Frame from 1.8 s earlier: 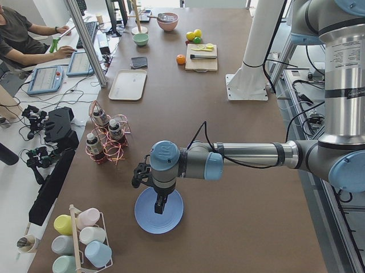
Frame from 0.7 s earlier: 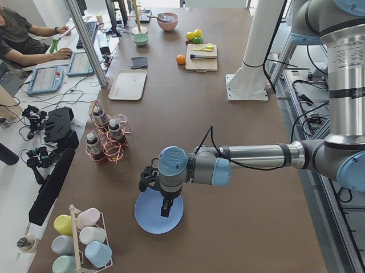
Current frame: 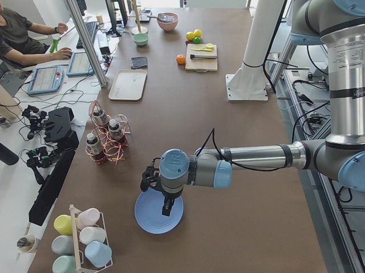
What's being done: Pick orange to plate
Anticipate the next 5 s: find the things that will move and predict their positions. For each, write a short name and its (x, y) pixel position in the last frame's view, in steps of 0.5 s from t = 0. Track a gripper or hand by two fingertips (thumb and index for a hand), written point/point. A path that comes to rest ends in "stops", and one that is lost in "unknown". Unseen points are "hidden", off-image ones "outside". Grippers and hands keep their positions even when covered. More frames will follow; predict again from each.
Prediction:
blue plate: (159, 209) (159, 209) (159, 209) (159, 209) (159, 209) (159, 209) (159, 209) (159, 209) (157, 201) (154, 185) (150, 168)
human hand on the left: (65, 26)/(67, 28) (74, 25)/(78, 27) (84, 24)/(89, 25) (80, 25)/(85, 26) (73, 28)/(78, 27) (68, 29)/(72, 28) (67, 28)/(71, 27) (58, 37)/(62, 37) (51, 46)/(54, 46) stops
robot's left gripper: (168, 210)/(174, 189) (169, 207)/(175, 186) (171, 205)/(176, 184) (170, 209)/(175, 188) (156, 231)/(163, 210) (151, 237)/(158, 217) (152, 238)/(158, 219) (154, 236)/(160, 219) (157, 235)/(161, 223) (157, 232)/(159, 227) (148, 203)/(148, 202)

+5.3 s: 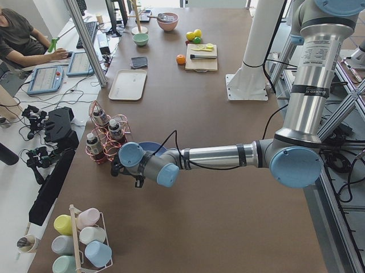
blue plate: (148, 159) (160, 131) (172, 102) (182, 87) (189, 85) (191, 84) stops
orange: (181, 59) (181, 59) (181, 59) (181, 59) (181, 59) (181, 59) (181, 59) (181, 59) (181, 59) (184, 63) (188, 69)
robot's left gripper: (144, 177)/(144, 176) (157, 132)/(157, 131) (173, 106)/(173, 105) (185, 97)/(185, 97) (191, 96)/(191, 95) (193, 94)/(193, 92) (192, 96)/(191, 85) (192, 96)/(191, 84) (191, 95)/(190, 83) (181, 97)/(180, 85) (168, 115)/(170, 101)
robot's right gripper: (187, 5)/(184, 1) (181, 8)/(179, 4) (174, 16)/(173, 12) (171, 28)/(170, 24) (173, 45)/(173, 40) (177, 54)/(177, 48) (179, 58)/(178, 52) (180, 62)/(179, 56) (180, 63)/(180, 57) (179, 63)/(179, 58) (189, 74)/(189, 69)

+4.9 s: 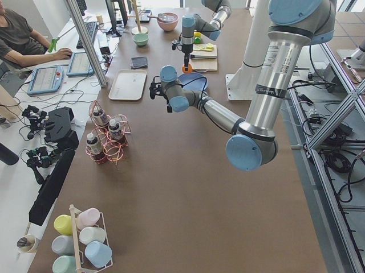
orange: (187, 68) (190, 73) (192, 78) (195, 82) stops
human hand on the left: (51, 46)/(54, 47) (51, 46)/(54, 47) (51, 46)/(54, 47) (51, 46)/(54, 47) (51, 46)/(54, 47) (51, 46)/(54, 47) (50, 45)/(53, 47) (46, 41)/(50, 45) (53, 35)/(58, 39) (73, 26)/(79, 28) (87, 20)/(94, 20)
robot's left gripper: (171, 110)/(171, 97) (166, 120)/(168, 106) (166, 120)/(168, 106) (166, 119)/(168, 105) (164, 130)/(166, 116) (156, 158)/(161, 142) (160, 180)/(164, 161) (164, 198)/(168, 178) (162, 197)/(167, 177) (163, 198)/(168, 178) (165, 200)/(169, 180)
robot's right gripper: (185, 70)/(186, 66) (194, 83)/(194, 78) (194, 85)/(194, 80) (193, 85)/(193, 78) (187, 74)/(189, 68) (176, 45)/(176, 40) (177, 18)/(174, 14) (183, 6)/(180, 2) stops

